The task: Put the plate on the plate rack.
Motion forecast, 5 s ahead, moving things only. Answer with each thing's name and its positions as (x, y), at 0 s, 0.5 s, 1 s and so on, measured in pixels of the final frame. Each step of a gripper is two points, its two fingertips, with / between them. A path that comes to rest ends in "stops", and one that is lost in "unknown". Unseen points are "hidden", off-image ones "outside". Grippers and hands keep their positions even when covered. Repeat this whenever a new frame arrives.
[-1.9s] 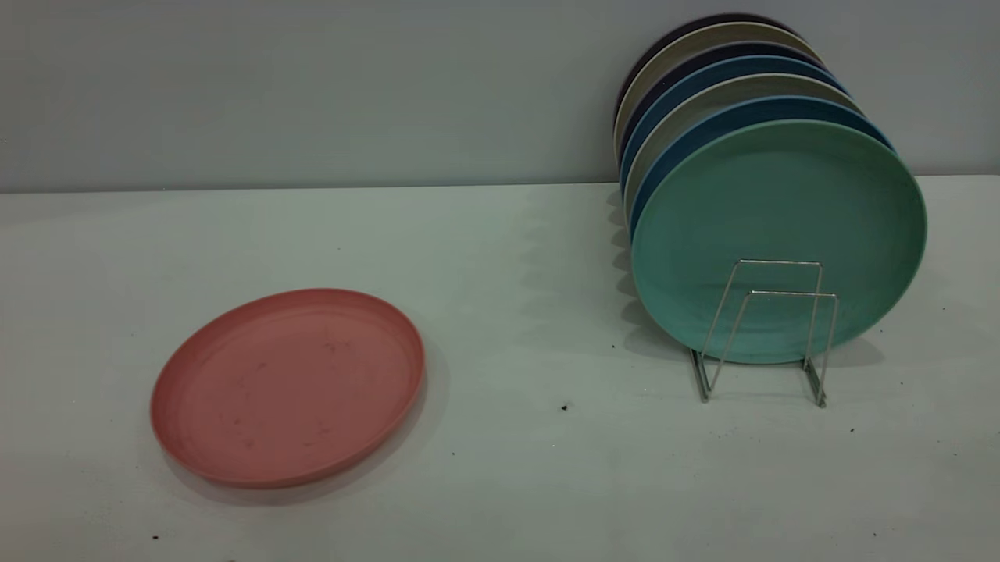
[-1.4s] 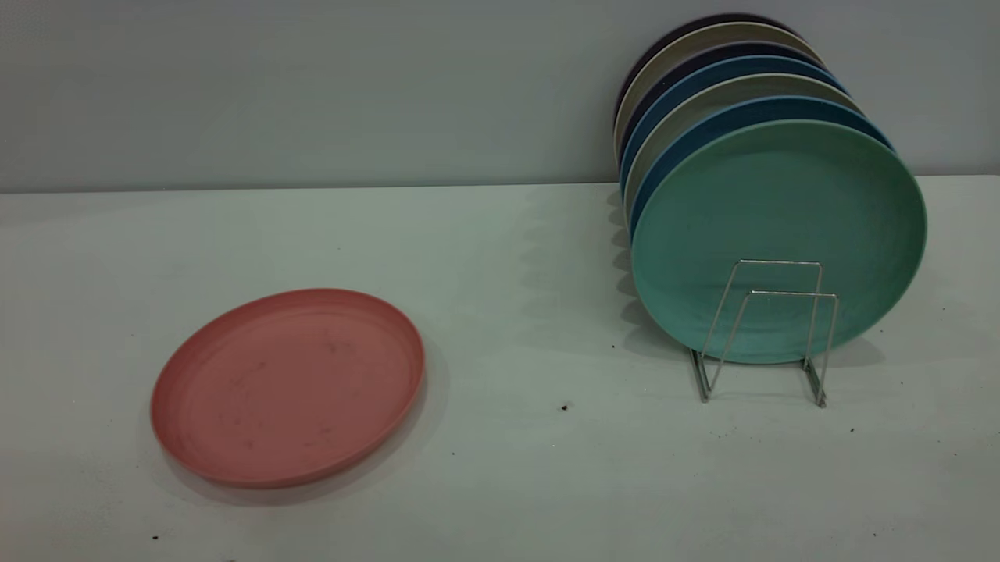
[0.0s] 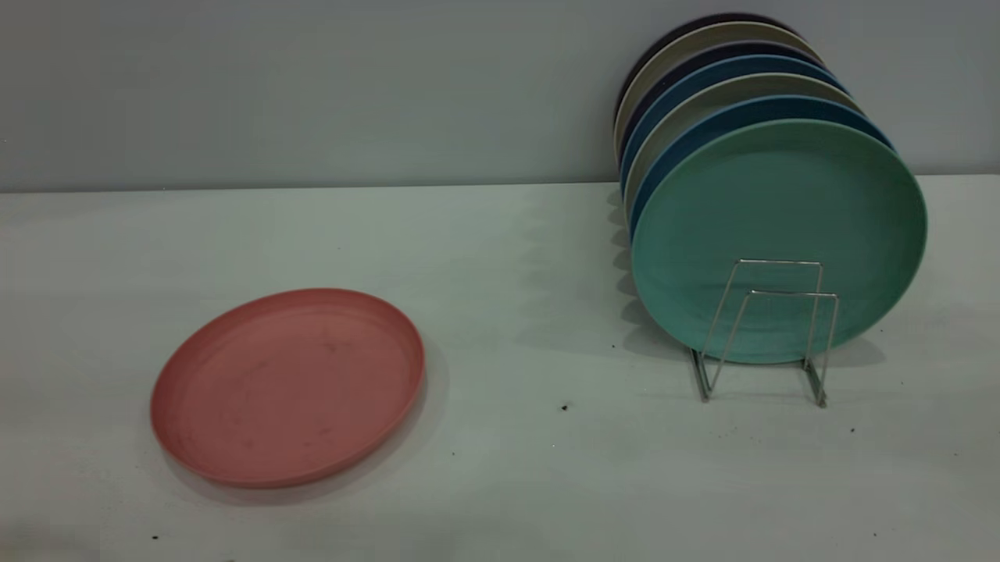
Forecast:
pink plate: (287, 387) (287, 387) (287, 387) (287, 387) (290, 393) (296, 406) (309, 360) (406, 283) (508, 302) (576, 288) (644, 273)
robot's left gripper: outside (60, 335)/(121, 321) (152, 400)/(204, 378) (145, 415)/(198, 390) (151, 469)/(201, 444) (174, 445)/(178, 443) (165, 344)/(167, 343) (302, 224)/(304, 224) (402, 228)/(404, 228) (467, 210)/(468, 211) (494, 208)/(497, 208)
robot's right gripper: outside outside outside outside outside outside (901, 235)/(940, 250) (832, 238)/(866, 256) (767, 228)/(798, 248) (738, 240)/(766, 260) (748, 261)/(753, 264)

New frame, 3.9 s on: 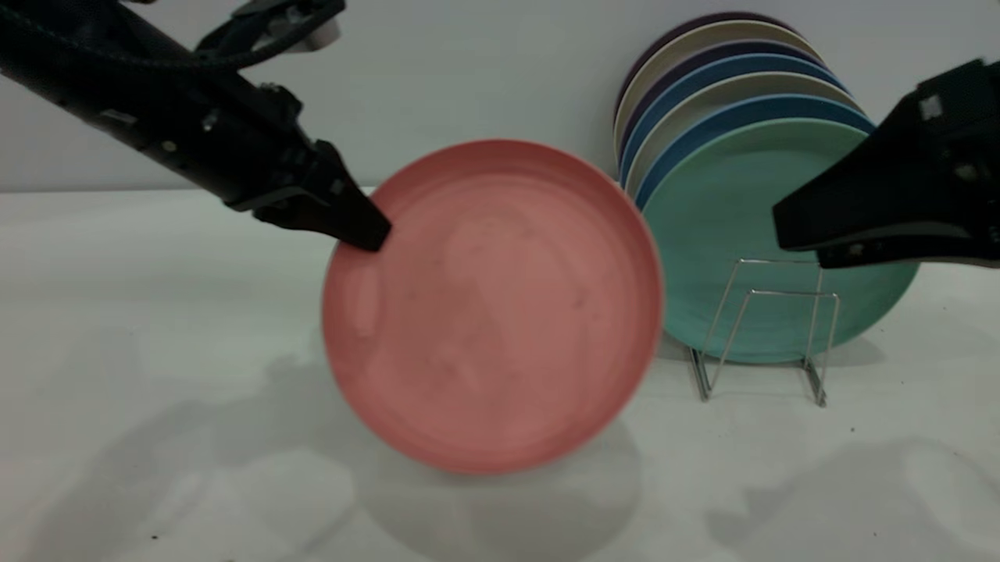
pink plate: (492, 306) (560, 291) (628, 277) (714, 270) (806, 266) (860, 208) (867, 138) (847, 140) (828, 184) (814, 237) (798, 271)
robot's left gripper: (382, 233)/(383, 234) (455, 210)/(456, 210) (492, 209)/(494, 209) (413, 168)/(435, 160) (256, 150)/(285, 130) (251, 163)/(280, 146) (246, 163)/(277, 147) (245, 163)/(276, 147) (245, 163)/(276, 147) (244, 164)/(275, 147) (230, 183)/(264, 165)
robot's right gripper: (782, 227)/(814, 246) (741, 236)/(770, 256) (738, 253)/(750, 261) (858, 289)/(863, 291) (915, 267)/(920, 264) (943, 145)/(945, 138) (954, 28)/(957, 20) (900, 64)/(902, 56) (885, 96)/(888, 86) (860, 119)/(869, 82) (845, 89)/(867, 92)

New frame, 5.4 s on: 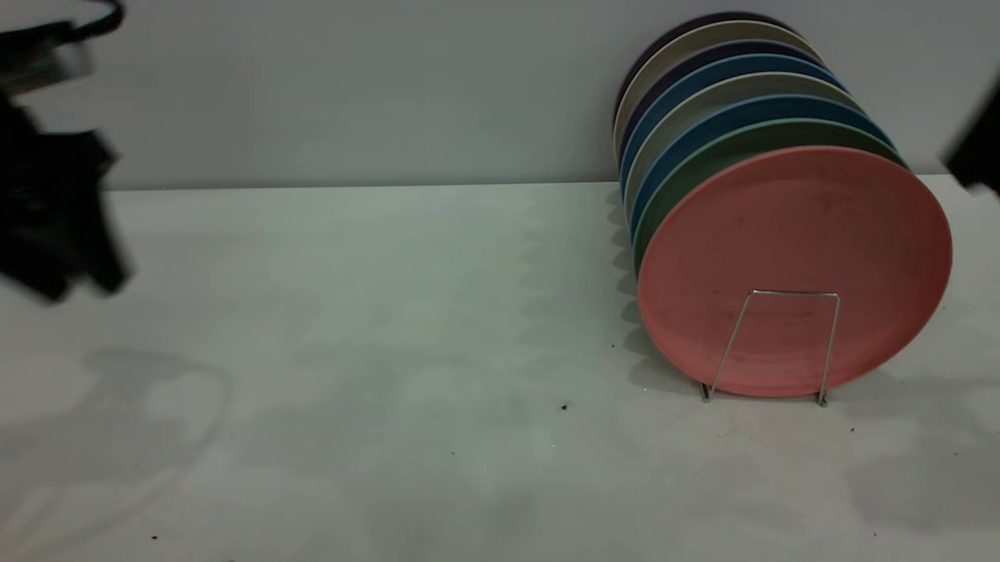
robot's left gripper: (67, 285)/(120, 276) outside outside outside outside outside outside outside outside stops
robot's right gripper: (957, 173)/(994, 193) outside outside outside outside outside outside outside outside stops

